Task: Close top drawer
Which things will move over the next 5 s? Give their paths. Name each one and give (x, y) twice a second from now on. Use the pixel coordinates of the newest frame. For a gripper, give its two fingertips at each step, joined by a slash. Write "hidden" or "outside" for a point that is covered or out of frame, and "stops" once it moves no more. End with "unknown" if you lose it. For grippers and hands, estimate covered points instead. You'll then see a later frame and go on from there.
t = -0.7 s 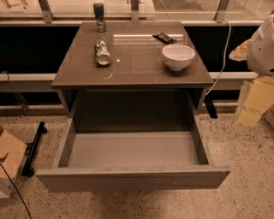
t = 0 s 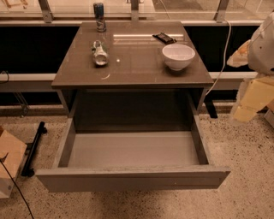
gray wooden drawer: (133, 145) (133, 145) (133, 145) (133, 145) (133, 145) (133, 145) (133, 145) (133, 144) (133, 141) (133, 138) (133, 133)
yellow-fingered robot gripper: (228, 63)/(234, 122) (226, 98)/(230, 131) (225, 132)/(226, 139) (214, 150)/(217, 158) (209, 153)/(212, 160) (198, 167)/(201, 174) (187, 181)/(189, 187) (183, 185)/(186, 190) (182, 183)/(185, 188) (178, 176)/(180, 181) (176, 171)/(177, 175)

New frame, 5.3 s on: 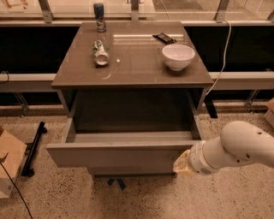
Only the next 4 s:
gray wooden drawer: (133, 130) (132, 127) (132, 124) (132, 123) (132, 120) (132, 118) (132, 117) (132, 115) (131, 113)
yellow-fingered robot gripper: (174, 166)/(175, 171) (168, 158)/(168, 162) (164, 152)/(165, 156) (162, 147)/(162, 151) (160, 143)/(160, 146) (159, 140)/(159, 143) (159, 136)/(159, 139) (159, 131)/(158, 135) (158, 127)/(158, 130)

